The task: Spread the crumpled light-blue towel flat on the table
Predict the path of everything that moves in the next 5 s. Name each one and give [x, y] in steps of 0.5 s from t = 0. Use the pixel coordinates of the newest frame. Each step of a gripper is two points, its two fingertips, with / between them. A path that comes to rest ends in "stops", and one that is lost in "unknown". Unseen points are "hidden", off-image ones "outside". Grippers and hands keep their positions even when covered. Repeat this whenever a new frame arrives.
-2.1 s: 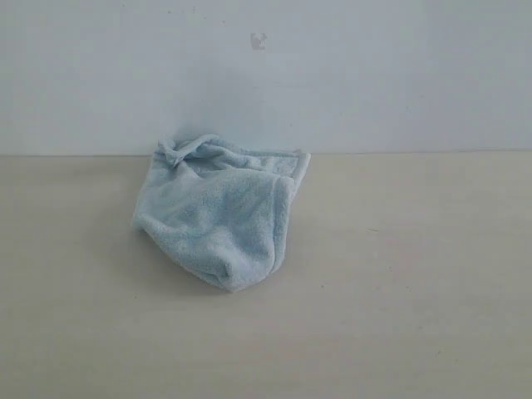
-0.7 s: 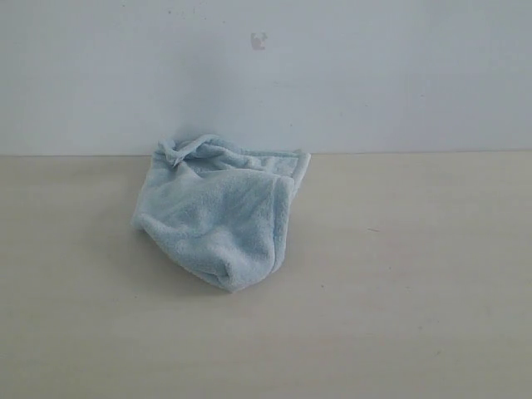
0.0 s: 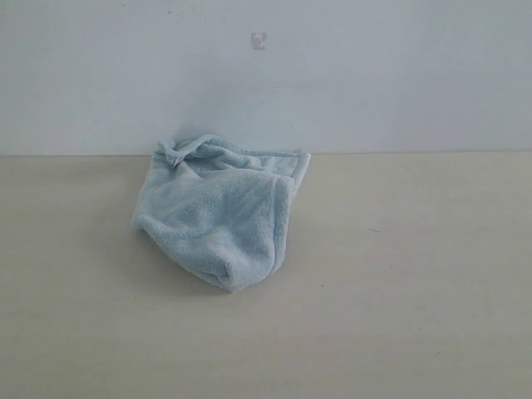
light-blue towel: [219, 211] [219, 211] [219, 211] [219, 211] [219, 211] [217, 211] [216, 212] [219, 213] [222, 211] [231, 214] [244, 231]
robot's right gripper: outside outside outside [392, 262]/[393, 262] [308, 189]/[332, 200] [270, 224]/[290, 228] [243, 82]/[243, 82] [323, 222]/[328, 221] [259, 215]/[284, 222] [242, 128]/[243, 128] [280, 222]/[280, 222]

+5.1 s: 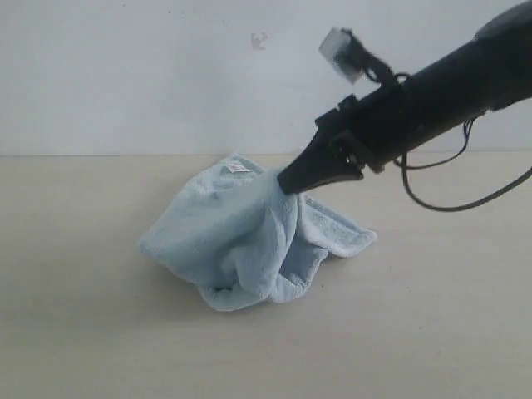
light-blue towel: [248, 235] [291, 262] [286, 274] [263, 259] [258, 296] stops
robot's right gripper: [281, 186]/[281, 186] [363, 148]/[363, 148] [324, 255]/[336, 257] [286, 108]/[296, 108] [310, 211]/[322, 213] [372, 240]/[387, 239] [342, 288]/[377, 290] [372, 278]/[410, 276] [335, 275]/[361, 276] [373, 276]/[391, 274] [366, 279]/[399, 274]

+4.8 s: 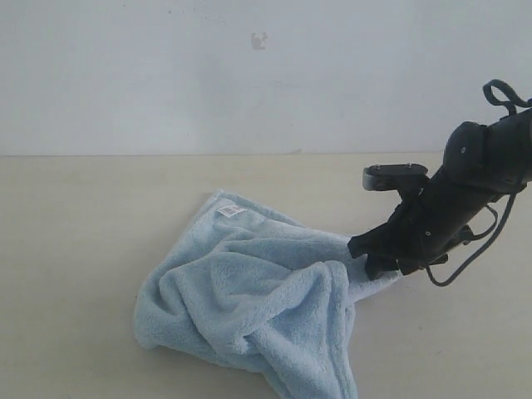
light-blue towel: [258, 297] [254, 293] [249, 261] [254, 329] [254, 349] [254, 349] [254, 349] [254, 349] [254, 349] [253, 349] [247, 349]
robot's right gripper: [366, 274]/[400, 270] [357, 265]/[359, 266] [321, 0]/[322, 1] [178, 271]/[180, 270] outside [235, 283]/[281, 253] [275, 299]/[319, 287] [144, 368]/[146, 367] [235, 326]/[236, 325] [265, 322]/[312, 304] [206, 325]/[207, 324]

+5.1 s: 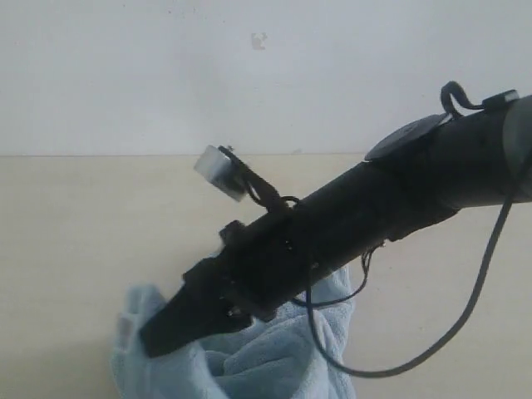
light-blue towel: [245, 349] [237, 355] [239, 352] [239, 350] [239, 349] [239, 349] [239, 349] [239, 349] [239, 349] [232, 353] [219, 364]
robot's right gripper: [154, 342]/[156, 341] outside outside [296, 297]/[309, 275] [413, 242]/[416, 242] [314, 264]/[342, 261] [288, 236]/[288, 236] [365, 239]/[372, 237] [325, 274]/[341, 272] [272, 248]/[272, 248] [216, 367]/[220, 363]

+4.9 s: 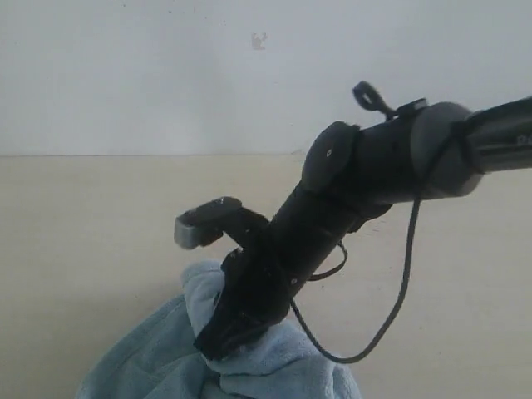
light-blue towel: [220, 362] [216, 366] [214, 362] [214, 363] [214, 363] [214, 363] [214, 363] [214, 363] [214, 363] [213, 363] [158, 341]
robot's left gripper: outside outside outside outside outside outside [152, 265]/[155, 268] outside outside outside [14, 221]/[15, 227]
robot's right gripper: [211, 347]/[211, 346] outside [286, 270]/[315, 250] [355, 268]/[384, 244] [389, 292]/[408, 278] [410, 221]/[410, 220] [424, 214]/[424, 214] [422, 213]/[422, 213] [417, 216]/[417, 216] [414, 217]/[414, 217] [408, 221]/[409, 221]

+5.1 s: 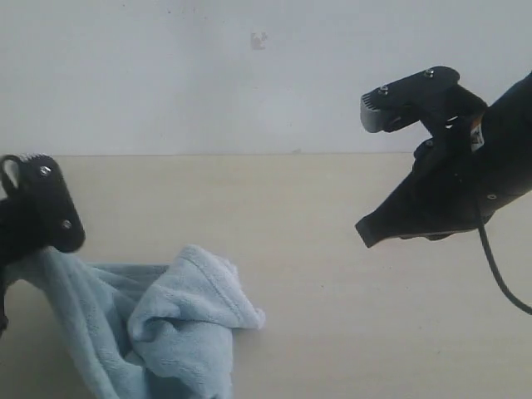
light-blue towel: [141, 334] [121, 338] [104, 341] [104, 342] [107, 333] [122, 288] [165, 287] [216, 297] [229, 306] stops
robot's left gripper: outside outside [42, 298]/[47, 299] [41, 302]/[45, 303] [41, 302]/[45, 303] [27, 282]/[31, 284] [8, 254]/[12, 257] [14, 270]/[18, 272] [16, 266]/[21, 268] [20, 263]/[24, 265] [20, 262]/[25, 264]
robot's right gripper: [401, 226]/[401, 226] [301, 315]/[301, 314] [246, 311]/[266, 285] [179, 294]/[203, 266] [185, 291]/[188, 288] [191, 124]/[192, 123] [465, 160]/[467, 159] [483, 169]/[502, 163] [432, 172]/[476, 165] [242, 380]/[259, 331] [268, 378]/[270, 372]

